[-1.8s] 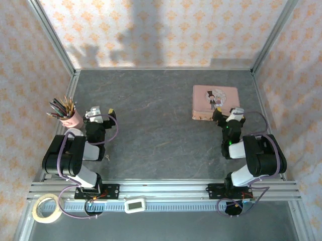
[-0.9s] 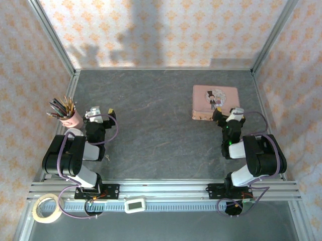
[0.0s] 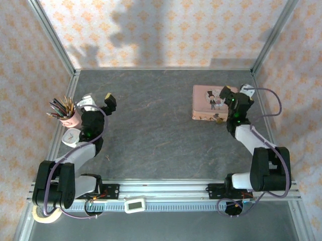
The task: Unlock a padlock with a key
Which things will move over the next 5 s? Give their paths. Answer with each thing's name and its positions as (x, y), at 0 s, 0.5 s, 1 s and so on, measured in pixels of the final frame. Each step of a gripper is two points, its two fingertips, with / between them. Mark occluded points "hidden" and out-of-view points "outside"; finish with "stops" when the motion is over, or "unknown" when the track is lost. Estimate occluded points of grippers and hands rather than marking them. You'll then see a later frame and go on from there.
pink tin box: (216, 102) (214, 102) (189, 101) (171, 95) stops
brass padlock: (218, 119) (218, 119) (194, 119) (178, 116) stops
robot's left gripper: (93, 96)/(110, 92) (130, 106)/(142, 103) (134, 109)/(145, 105) (129, 108)/(140, 103) (122, 121)/(134, 117) (107, 150)/(116, 143) (107, 153)/(111, 150) (109, 152)/(111, 151) (135, 142)/(135, 142) (163, 136)/(168, 136) (138, 116)/(147, 112)
robot's right gripper: (227, 89)/(245, 94) (224, 100)/(238, 105) (197, 102)/(209, 103) (181, 94)/(193, 93) (179, 114)/(194, 113) (173, 119)/(189, 118) (174, 118)/(190, 118) (176, 115)/(193, 115) (179, 116)/(195, 116) (181, 121)/(195, 120) (162, 139)/(170, 135)

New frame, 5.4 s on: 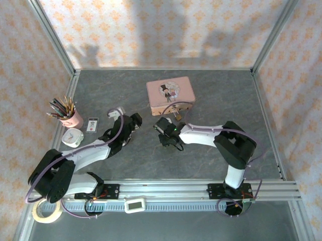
small metal key: hidden hidden (164, 123) (163, 123) (162, 123) (161, 123) (162, 121) (163, 119) (164, 117) stops
robot's left gripper: (132, 117)/(140, 113) (131, 116)/(139, 112) (149, 120)/(155, 119) (153, 121)/(157, 115) (164, 117)/(160, 109) (164, 117)/(160, 110) (164, 116)/(162, 112) (161, 113)/(161, 113) (165, 108)/(165, 108) (166, 110)/(166, 110) (168, 111)/(168, 111)
robot's right gripper: (164, 141)/(169, 138) (165, 138)/(165, 138) (167, 123)/(167, 123) (162, 120)/(162, 120) (158, 120)/(158, 120) (158, 120)/(158, 120) (160, 121)/(160, 121) (163, 122)/(165, 122) (168, 117)/(174, 114) (166, 121)/(169, 118) (165, 120)/(166, 119)

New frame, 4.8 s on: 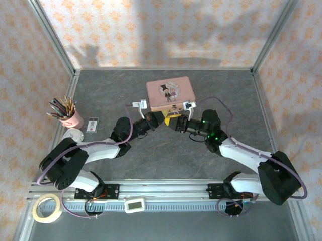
small metal key: (166, 116) (166, 116) (166, 116) (163, 116) (163, 116) (163, 115) (163, 114) (160, 114) (163, 108) (165, 109) (167, 111)
robot's left gripper: (168, 111)/(168, 111) (157, 106)/(161, 106) (149, 105)/(153, 102) (155, 106)/(158, 102) (162, 109)/(163, 105) (162, 109)/(163, 105) (162, 109)/(163, 106) (162, 108)/(162, 108) (163, 102)/(163, 102) (165, 103)/(165, 103) (166, 103)/(166, 103)
robot's right gripper: (165, 121)/(167, 118) (167, 120)/(167, 120) (168, 118)/(168, 118) (165, 118)/(165, 117) (162, 118)/(162, 118) (165, 112)/(165, 112) (161, 116)/(161, 116) (159, 120)/(164, 113) (171, 108)/(179, 103) (168, 113)/(169, 109) (166, 113)/(166, 112)

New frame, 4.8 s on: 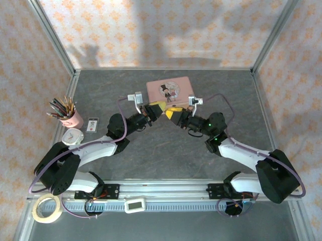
pink tin box: (171, 95) (171, 95) (171, 95) (171, 95) (171, 95) (171, 95) (165, 96) (164, 97) (167, 95) stops
brass padlock: hidden hidden hidden (178, 116) hidden hidden hidden (170, 116) (172, 116) stops
small metal key: (165, 111) (171, 111) (177, 112) (183, 112) (190, 113) (197, 115) (195, 119) (183, 124) (180, 122) stops
robot's left gripper: (166, 103)/(166, 103) (166, 103)/(166, 103) (150, 100)/(154, 99) (165, 119)/(175, 115) (176, 119)/(184, 116) (180, 113)/(186, 110) (176, 112)/(177, 112) (173, 113)/(174, 113) (176, 113)/(177, 112) stops
robot's right gripper: (166, 113)/(167, 111) (166, 112)/(166, 112) (171, 114)/(171, 114) (187, 112)/(187, 112) (199, 114)/(199, 114) (199, 115)/(199, 115) (197, 119)/(197, 119) (184, 126)/(184, 126) (180, 123)/(180, 123) stops

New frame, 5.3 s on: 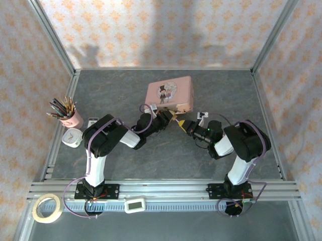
pink tin box: (170, 95) (173, 100) (173, 100) (172, 100) (172, 100) (172, 101) (173, 101) (171, 100) (169, 99) (171, 101) (173, 103)
robot's right gripper: (179, 123)/(179, 123) (179, 123)/(179, 123) (178, 122)/(178, 122) (178, 122)/(178, 122) (179, 121)/(179, 121) (180, 120)/(180, 120) (180, 121)/(180, 121) (178, 121)/(178, 121) (176, 118)/(176, 118) (179, 116)/(179, 116) (178, 115)/(178, 115)

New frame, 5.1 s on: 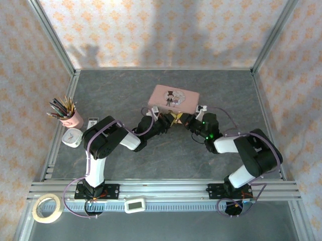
pink tin box: (174, 103) (167, 103) (160, 103) (156, 103) stops
brass padlock: (175, 118) (170, 119) (165, 120) (163, 120) hidden hidden hidden (159, 125) hidden hidden hidden
robot's left gripper: (178, 115)/(178, 115) (170, 119)/(171, 119) (166, 117)/(168, 115) (167, 123)/(169, 118) (168, 117)/(170, 113) (176, 116)/(177, 114) (177, 115)/(177, 115) (180, 113)/(180, 113) (178, 121)/(178, 121) stops
robot's right gripper: (178, 116)/(178, 116) (182, 117)/(182, 117) (182, 118)/(182, 118) (181, 118)/(181, 118) (176, 116)/(176, 116) (176, 114)/(176, 114) (177, 113)/(178, 114) (180, 115)/(182, 114) (179, 122)/(181, 121) (179, 123)/(180, 122) (179, 124)/(179, 123)

